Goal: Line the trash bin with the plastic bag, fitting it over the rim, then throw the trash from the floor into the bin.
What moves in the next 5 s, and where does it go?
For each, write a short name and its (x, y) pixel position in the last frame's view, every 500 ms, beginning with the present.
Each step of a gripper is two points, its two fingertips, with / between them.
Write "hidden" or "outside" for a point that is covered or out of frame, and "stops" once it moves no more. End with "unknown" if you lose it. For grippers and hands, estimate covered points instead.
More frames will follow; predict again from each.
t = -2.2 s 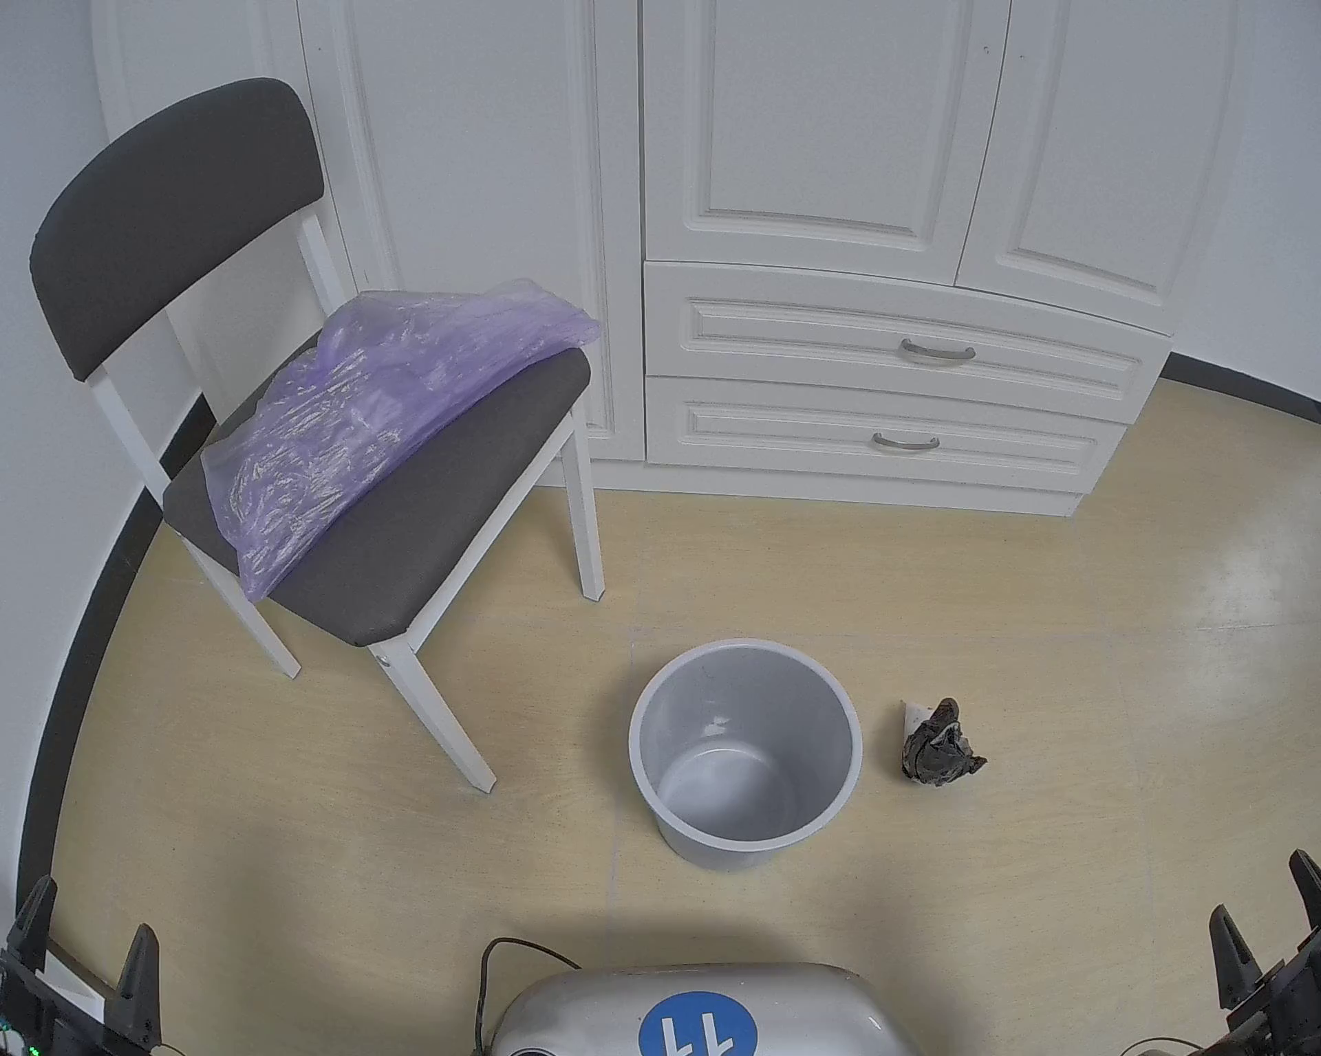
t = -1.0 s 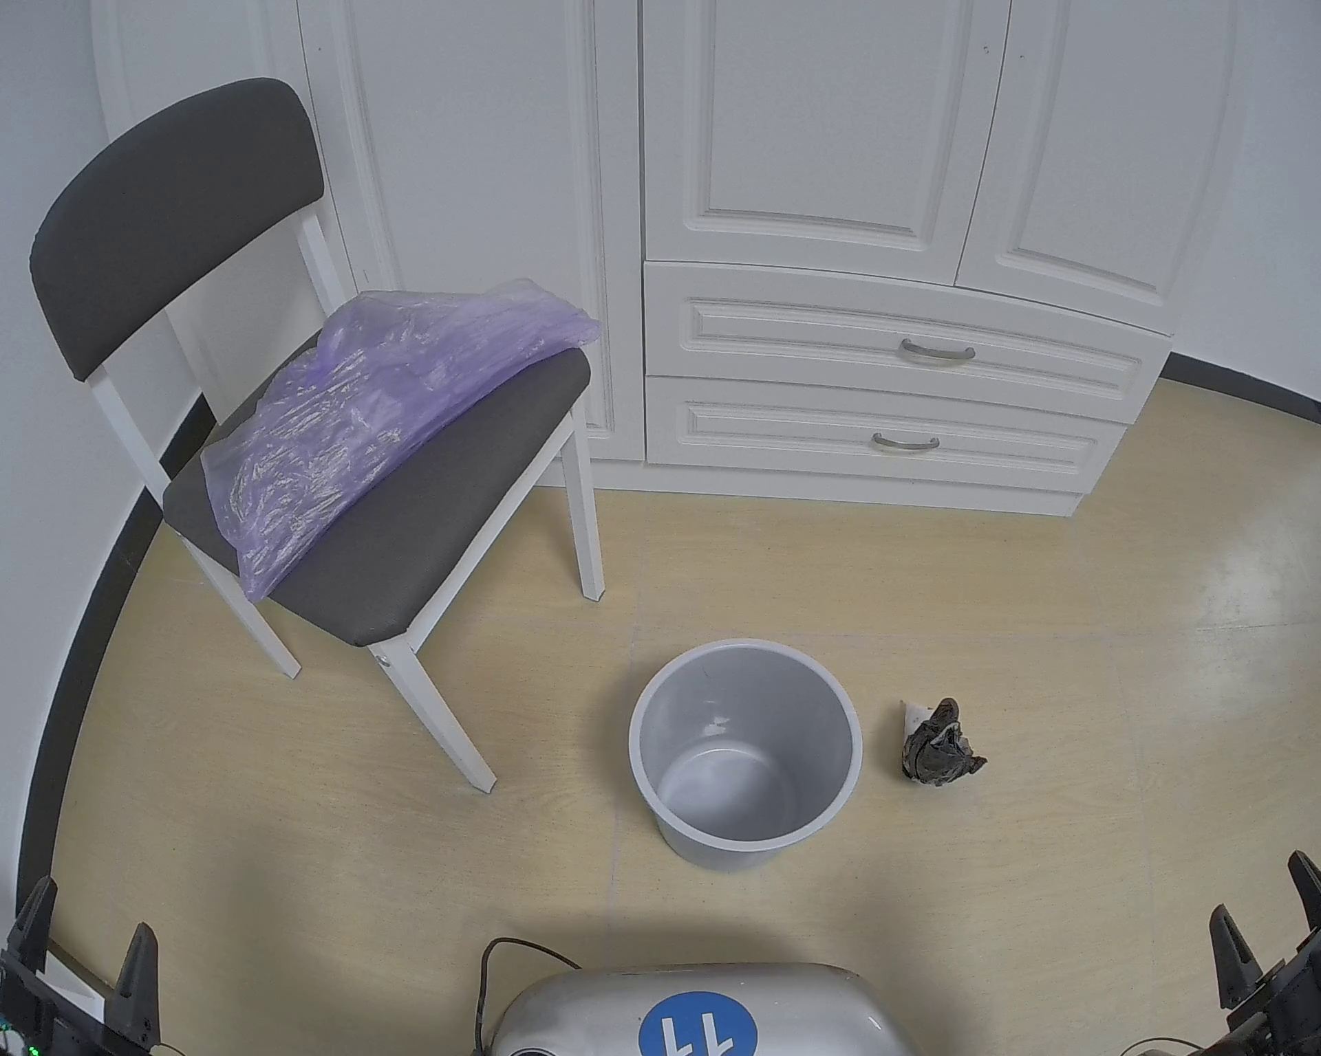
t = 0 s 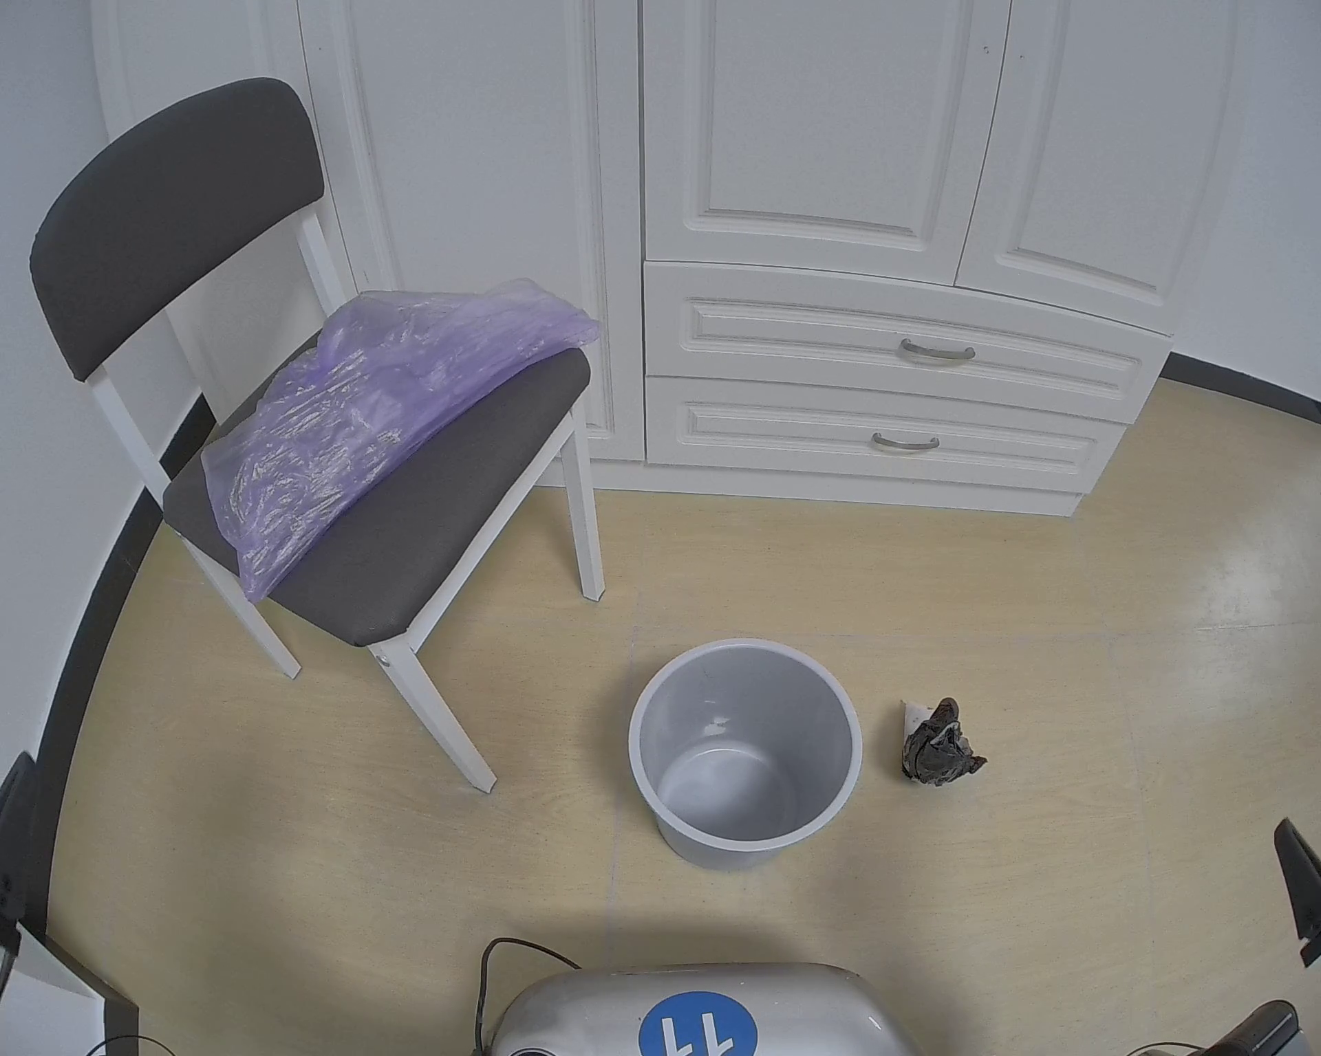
purple plastic bag: (371, 404) (371, 404) (371, 404) (371, 404) (376, 400) (379, 398) (378, 390) (379, 391) (380, 396) (420, 410) (461, 412)
robot's left gripper: outside/(28, 753) (66, 596)/(168, 635) (202, 484)/(307, 527) (286, 426)/(387, 467) (306, 402)/(399, 445) (282, 356)/(373, 399) (256, 336)/(345, 378) (299, 366)/(304, 369) (319, 373)/(325, 374) (380, 330)/(387, 330) (441, 249)/(448, 249)
robot's right gripper: (1282, 824)/outside (1238, 781)/(1288, 754) (1218, 804)/(1269, 782) (1209, 820)/(1260, 798) (1262, 727)/(1284, 739) (1264, 722)/(1285, 734) (1262, 725)/(1283, 737) (1242, 749)/(1265, 755) (1242, 595)/(1267, 616) (1140, 429)/(1197, 482) (928, 464)/(1020, 499)

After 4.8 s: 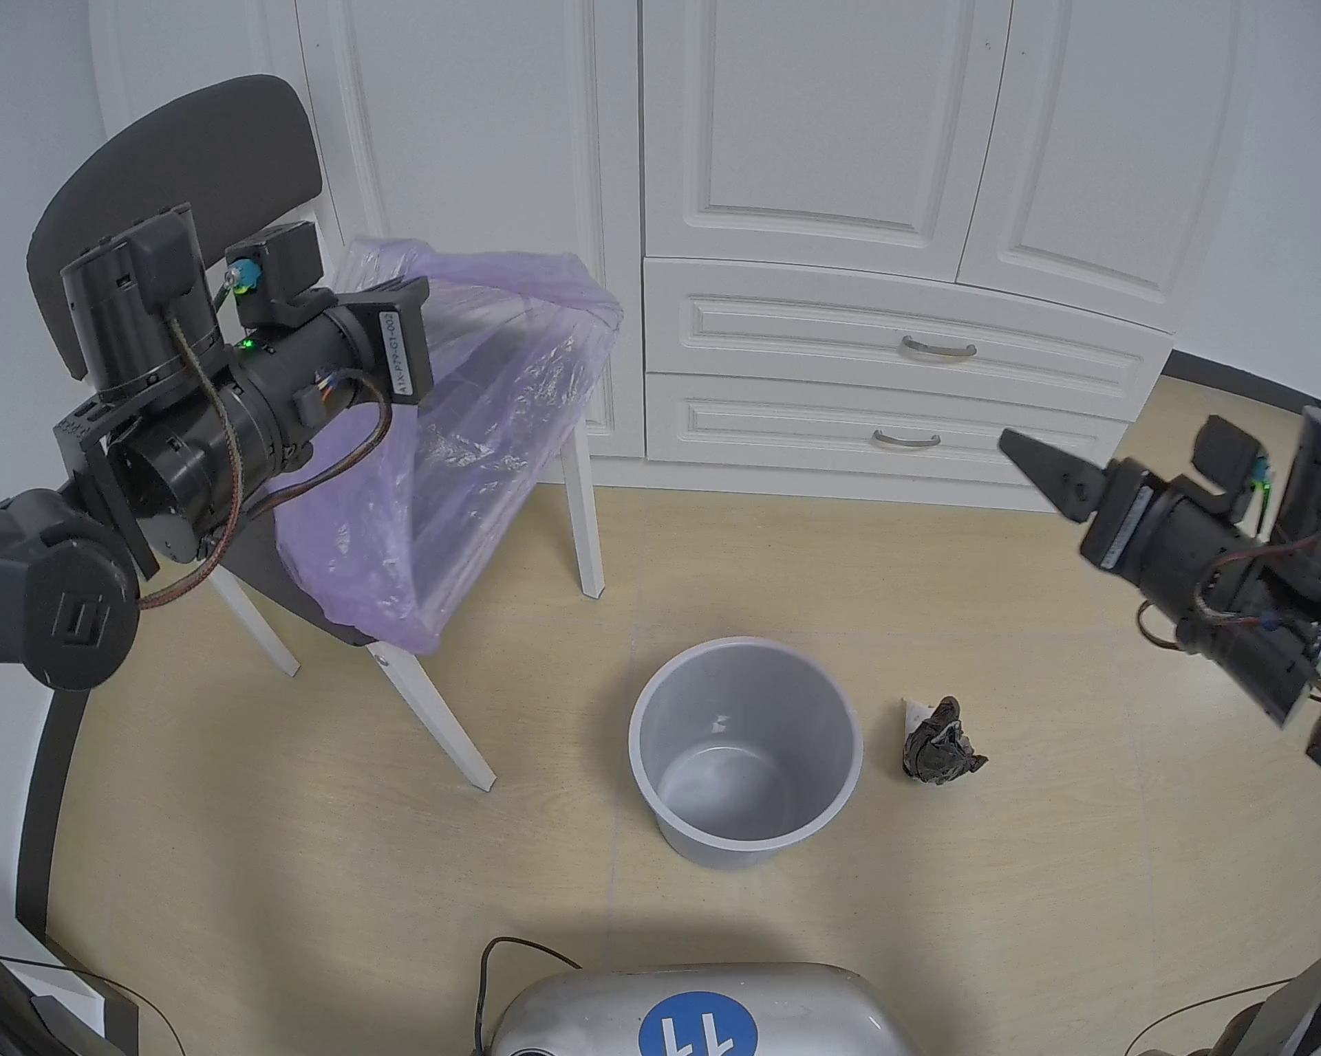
purple plastic bag: (444, 419) (487, 402) (518, 415) (525, 415) (524, 420) (528, 461) (537, 526) (576, 496) (615, 467) (650, 449) (667, 477)
robot's left gripper: (413, 282)/(420, 282) (475, 219)/(482, 218) (521, 230)/(528, 229) (521, 257)/(529, 256) (493, 208)/(501, 207) (516, 207)/(524, 207) (556, 206)/(563, 205) (575, 145)/(582, 141) (633, 126)/(639, 120) (650, 113)/(656, 106) (679, 110)/(685, 102)
robot's right gripper: (1005, 441)/(1088, 482) (837, 507)/(928, 546) (790, 539)/(873, 587) (741, 572)/(840, 610) (716, 575)/(815, 618) (713, 553)/(804, 605) (669, 656)/(753, 701) (660, 677)/(744, 721) (659, 662)/(733, 705) (689, 612)/(746, 663) (695, 635)/(748, 683)

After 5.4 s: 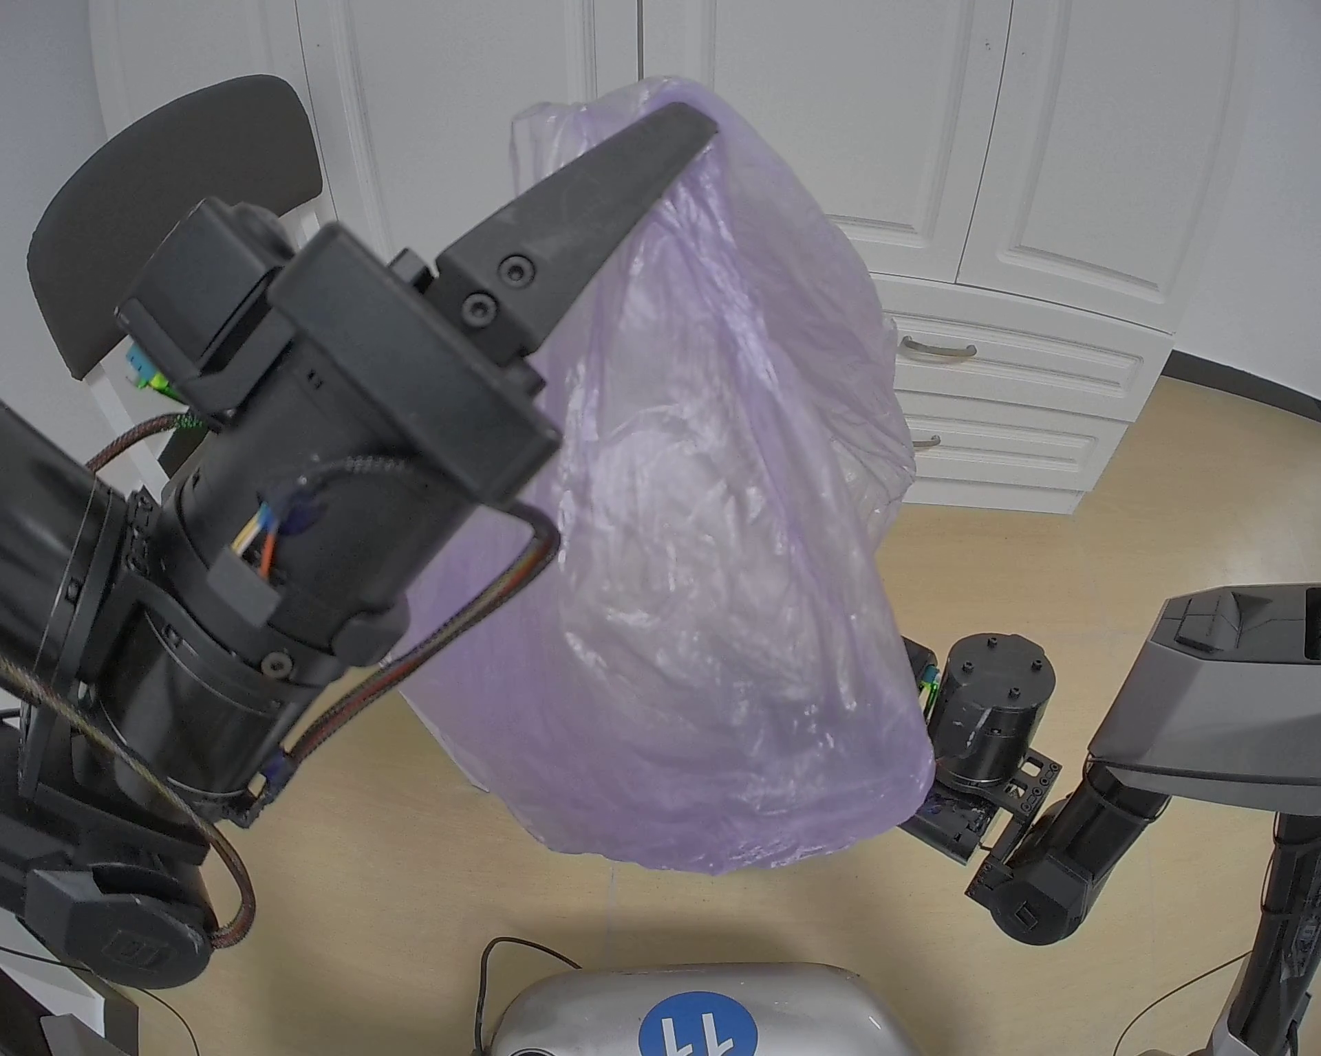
purple plastic bag: (681, 499) (727, 528) (773, 556) (795, 576) (781, 583) (767, 590) (755, 587) (747, 583) (748, 596) (758, 626) (788, 630)
robot's left gripper: (684, 122)/(691, 115) (704, 191)/(711, 186) (719, 336)/(727, 336) (713, 427)/(720, 428) (657, 503)/(663, 506) (548, 503)/(553, 506) (491, 499)/(496, 502) (455, 522)/(460, 525) (433, 519)/(438, 522) (439, 516)/(444, 519) (582, 529)/(588, 533)
robot's right gripper: (696, 642)/(747, 684) (751, 661)/(754, 662) (845, 628)/(849, 629) (886, 570)/(890, 572) (891, 583)/(895, 584) (923, 646)/(928, 645) (971, 641)/(976, 640) (1002, 629)/(1007, 629) (1032, 629)/(1037, 629) (1042, 655)/(1047, 654) (978, 645)/(983, 643)

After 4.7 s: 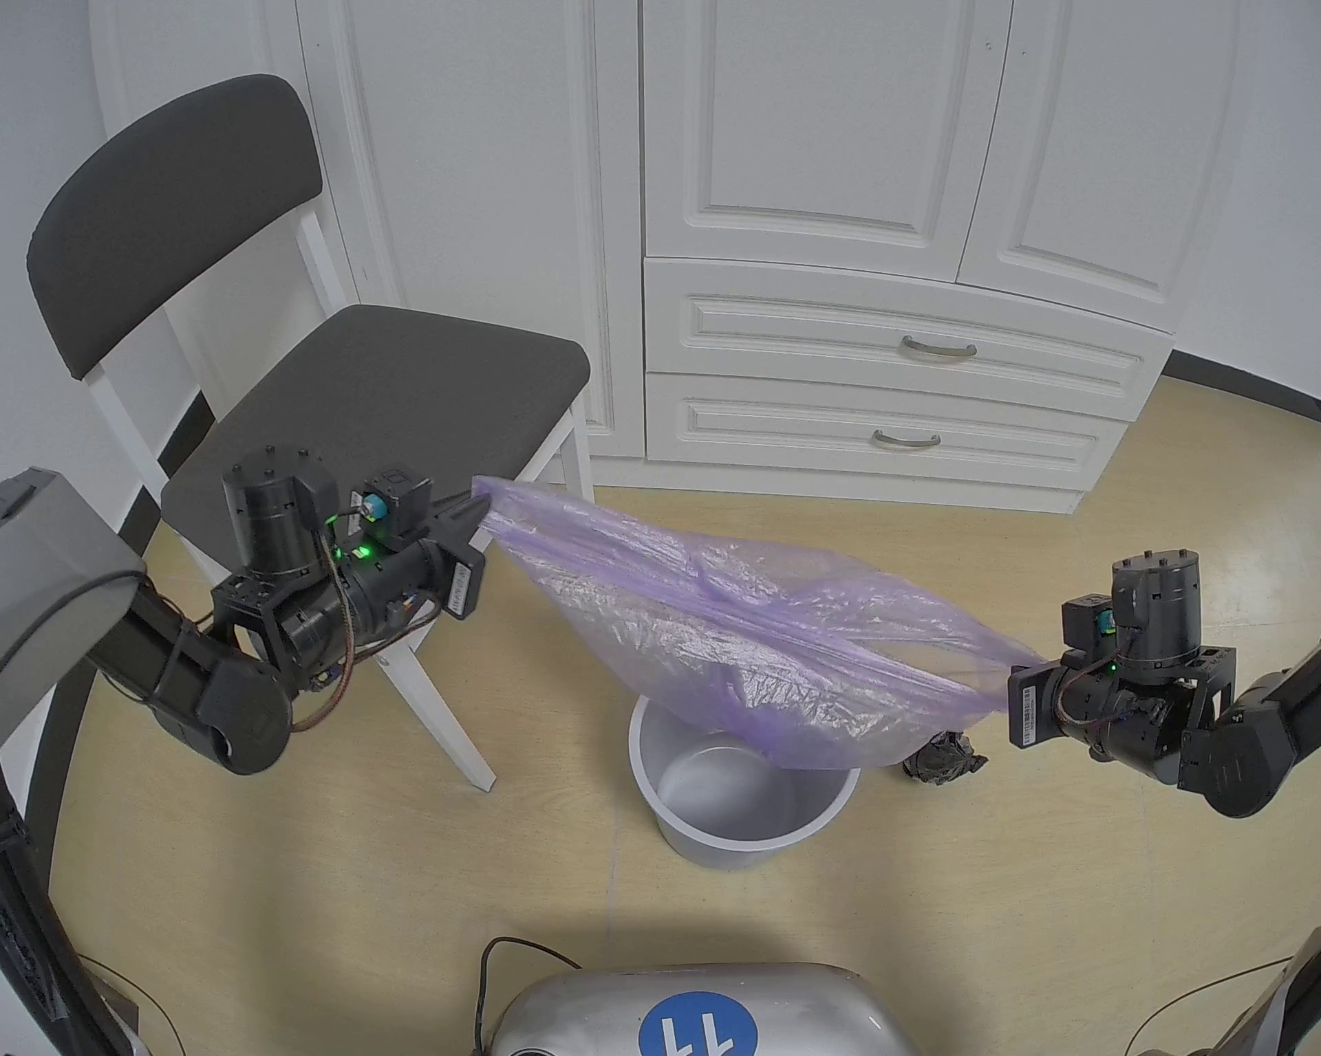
purple plastic bag: (760, 635) (807, 627) (766, 679) (756, 704) (747, 730) (772, 736) (784, 742) (772, 734) (757, 716) (757, 730) (760, 753)
robot's left gripper: (482, 494)/(487, 497) (642, 574)/(648, 578) (666, 613)/(672, 618) (649, 645)/(654, 649) (685, 600)/(690, 602) (734, 606)/(739, 607) (725, 647)/(729, 648) (620, 641)/(624, 642) (531, 625)/(535, 627) (514, 648)/(518, 651) (522, 690)/(525, 694)
robot's right gripper: (1020, 669)/(1025, 668) (948, 647)/(953, 645) (873, 694)/(878, 693) (845, 725)/(850, 723) (855, 711)/(860, 711) (925, 709)/(929, 709) (949, 724)/(952, 724) (954, 732)/(958, 733) (970, 748)/(973, 748) (978, 773)/(982, 772) (979, 799)/(982, 797)

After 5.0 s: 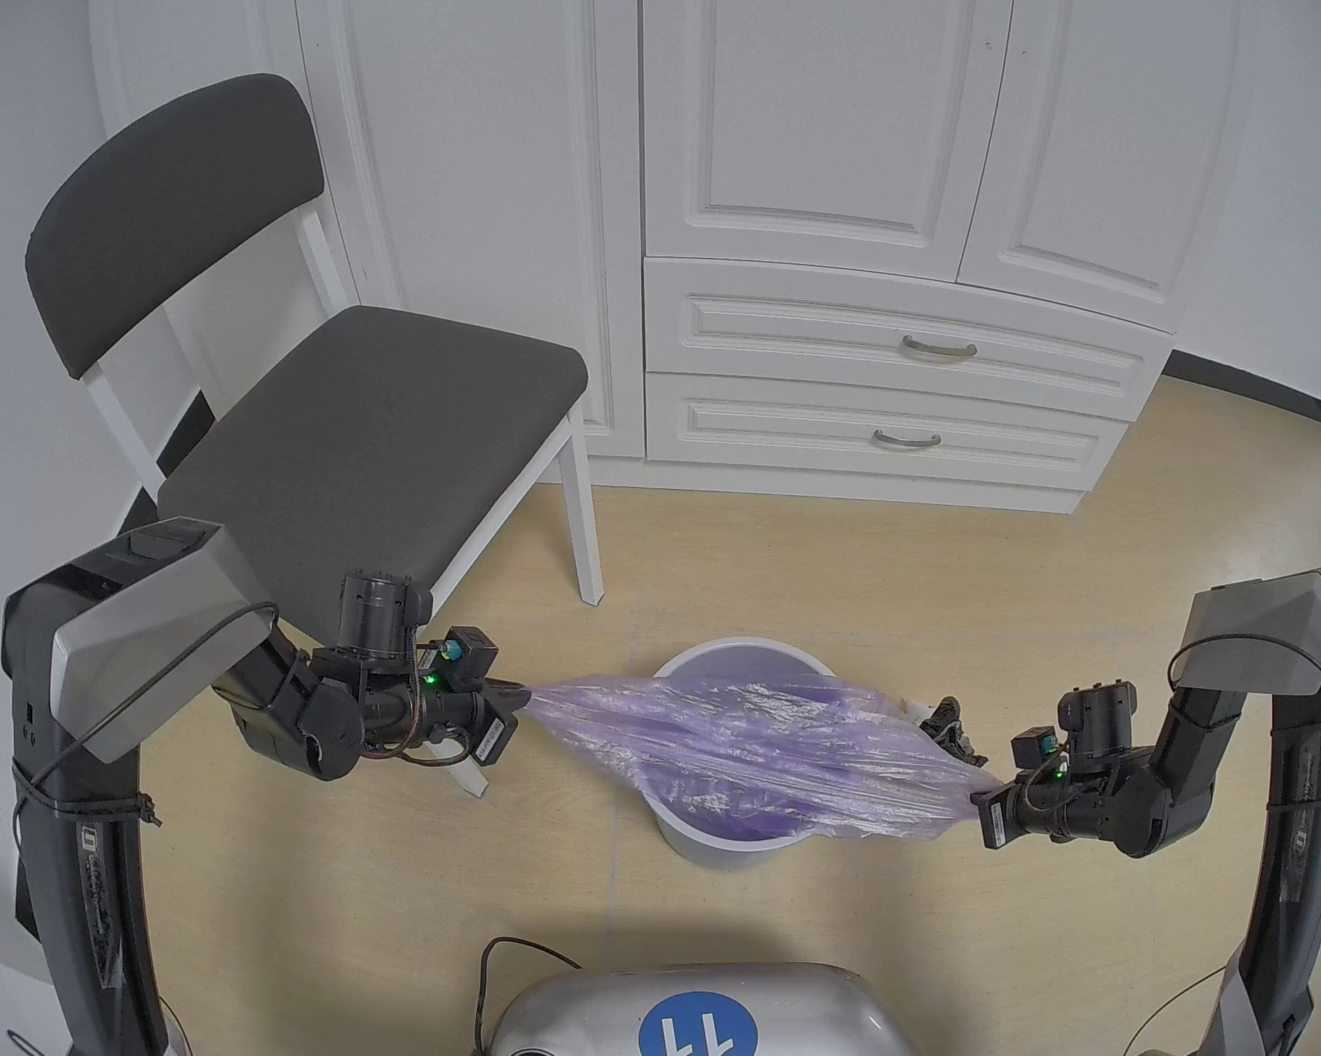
robot's left gripper: (522, 690)/(525, 694) (554, 685)/(558, 689) (563, 684)/(567, 688) (523, 691)/(527, 694) (530, 680)/(538, 687) (516, 651)/(586, 712) (528, 648)/(597, 715) stops
robot's right gripper: (979, 799)/(982, 797) (940, 798)/(999, 762) (990, 741)/(1020, 722) (1012, 727)/(1039, 716) (1003, 682)/(1047, 673) (860, 661)/(944, 628) (765, 707)/(836, 633) (754, 735)/(821, 660) (718, 763)/(785, 679) (723, 750)/(789, 675) (761, 713)/(829, 645)

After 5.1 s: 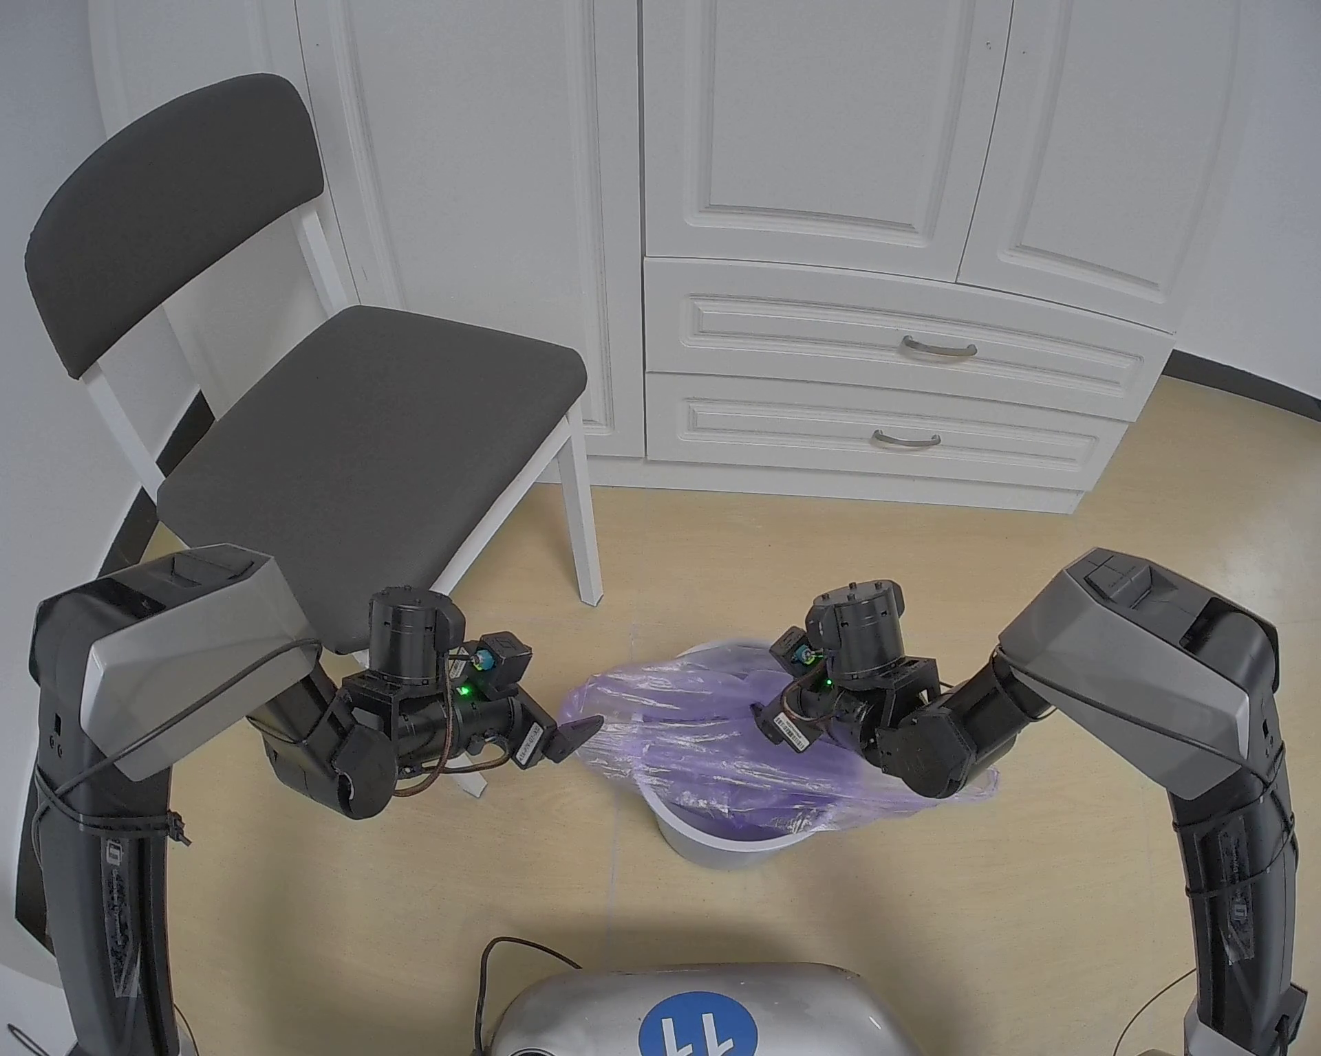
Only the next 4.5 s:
purple plastic bag: (770, 738) (777, 697) (778, 685) (775, 692) (771, 699) stops
robot's left gripper: (527, 651)/(596, 717) (534, 634)/(604, 699) (546, 623)/(619, 687) (551, 626)/(624, 692) (554, 627)/(627, 694) (560, 632)/(633, 701) (574, 651)/(645, 725) (575, 653)/(645, 727) (574, 649)/(645, 724) (550, 618)/(626, 696)
robot's right gripper: (761, 702)/(825, 639) (785, 588)/(788, 585) (769, 572)/(798, 557) (776, 564)/(858, 519) (791, 653)/(867, 594) (760, 697)/(832, 627) (754, 796)/(807, 714) (757, 745)/(793, 696) (786, 704)/(789, 700) (771, 821)/(774, 816)

